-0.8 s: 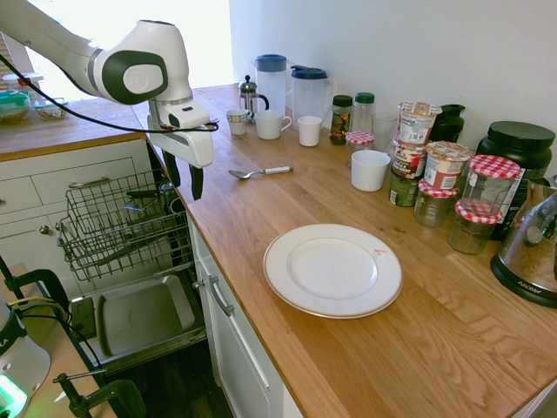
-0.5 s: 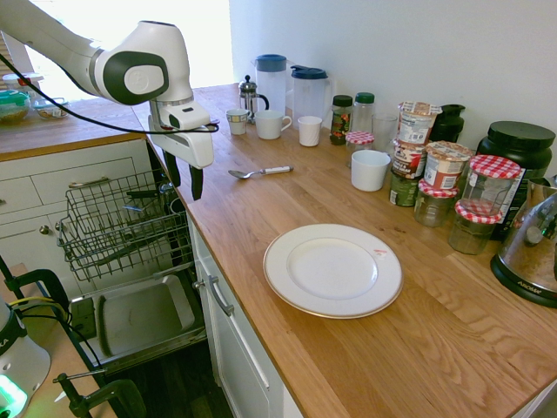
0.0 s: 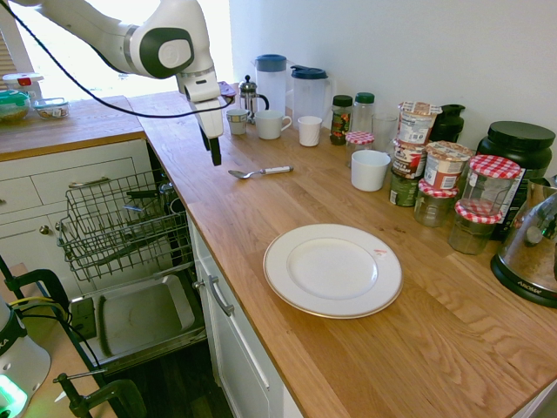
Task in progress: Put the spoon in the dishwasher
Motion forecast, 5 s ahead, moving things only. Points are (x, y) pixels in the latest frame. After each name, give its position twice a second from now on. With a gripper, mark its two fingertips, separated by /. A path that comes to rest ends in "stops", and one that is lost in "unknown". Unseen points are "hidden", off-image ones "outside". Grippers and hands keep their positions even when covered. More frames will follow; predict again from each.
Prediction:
white-handled spoon: (260, 172) (260, 172) (260, 172) (260, 172) (260, 172) (257, 166) (252, 155) (246, 143) (183, 140) (143, 155) (130, 181)
gripper: (219, 163)/(212, 149) (256, 166)/(255, 154) (267, 173)/(265, 162) (264, 176)/(262, 165) (258, 177)/(256, 166) (258, 175)/(257, 169) (261, 173)/(261, 171) (250, 150)/(250, 149) (173, 131)/(173, 131) (141, 147)/(141, 147) (103, 168)/(103, 168)

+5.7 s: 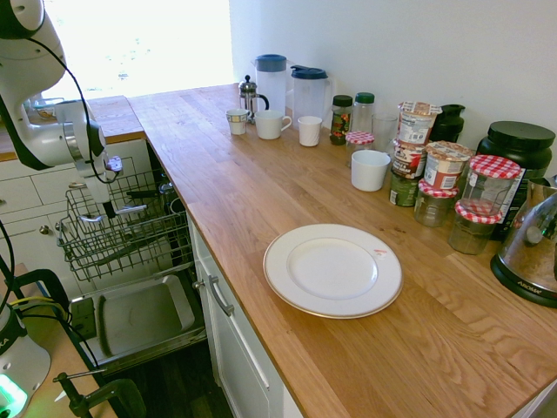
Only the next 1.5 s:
white-handled spoon: (112, 214) (120, 235) (118, 242) (118, 250)
gripper: (113, 216)/(112, 216) (118, 235)/(118, 234) (116, 236)/(116, 235) (101, 219)/(100, 214)

